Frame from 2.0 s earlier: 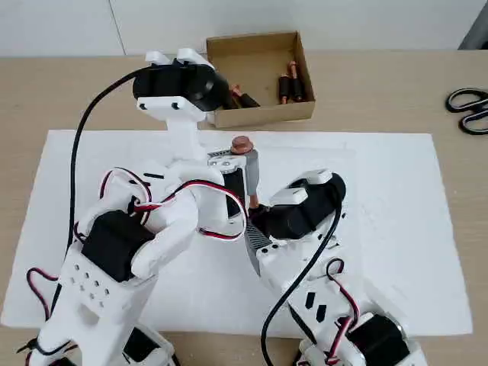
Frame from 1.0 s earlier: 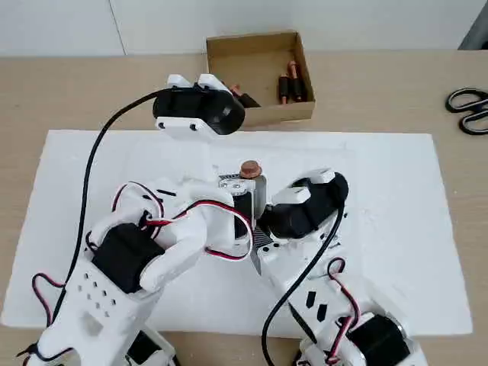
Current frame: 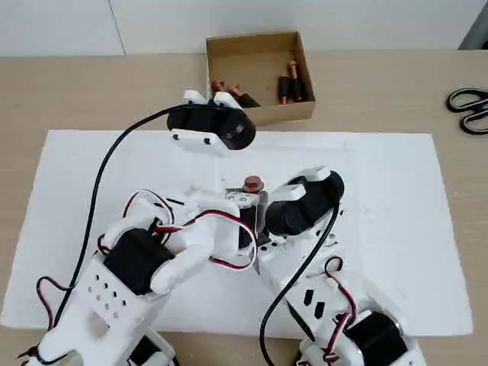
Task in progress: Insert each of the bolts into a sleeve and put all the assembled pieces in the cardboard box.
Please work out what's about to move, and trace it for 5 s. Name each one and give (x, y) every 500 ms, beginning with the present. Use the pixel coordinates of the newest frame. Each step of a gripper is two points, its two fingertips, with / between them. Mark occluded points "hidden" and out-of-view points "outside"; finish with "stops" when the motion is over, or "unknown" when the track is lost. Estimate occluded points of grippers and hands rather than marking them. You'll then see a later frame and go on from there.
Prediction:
copper bolt: (258, 207) (258, 211) (262, 213) (265, 216) hidden hidden hidden hidden hidden hidden hidden
black sleeve: (261, 219) (259, 219) (264, 220) (267, 221) (270, 209) (278, 143) (285, 77) hidden hidden hidden hidden
left gripper: (250, 190)/(266, 192) (251, 194)/(267, 197) (247, 193)/(271, 200) (238, 188)/(278, 200) (223, 175)/(273, 185) (185, 168)/(232, 173) (146, 162)/(192, 162) (137, 165)/(181, 165) (137, 165)/(181, 165) (135, 156)/(181, 155) (131, 152)/(179, 147)
right gripper: (247, 219)/(268, 210) (246, 219)/(267, 210) (249, 220)/(271, 211) (249, 222)/(273, 212) (252, 209)/(276, 200) (263, 141)/(286, 135) (274, 73)/(295, 71) (274, 78)/(291, 76) (268, 86)/(286, 85) (266, 72)/(295, 70) (278, 57)/(318, 52)

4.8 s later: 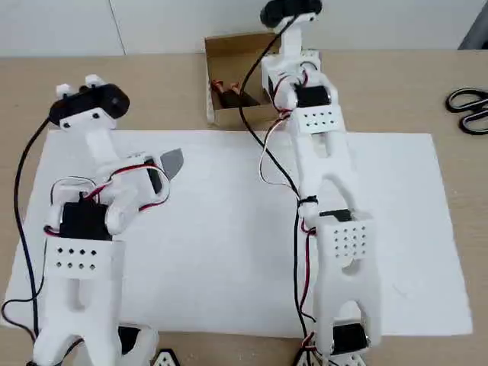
left gripper: (134, 151)/(181, 148) (127, 154)/(176, 146) (119, 184)/(168, 180) (130, 198)/(175, 194) (141, 212)/(181, 208) (147, 220)/(185, 217) stops
right gripper: (265, 64)/(301, 61) (297, 46)/(343, 40) (346, 69)/(422, 67) (341, 111)/(412, 108) (337, 154)/(402, 149) (330, 180)/(390, 175) (324, 183)/(381, 178) (325, 186)/(382, 180) stops

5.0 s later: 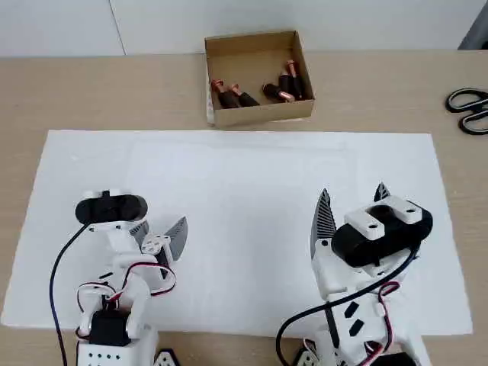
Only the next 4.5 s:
right gripper: (325, 188)/(382, 182) (325, 188)/(382, 182) (321, 191)/(376, 185) (310, 206)/(360, 201) (303, 225)/(348, 221) (302, 234)/(344, 230) stops

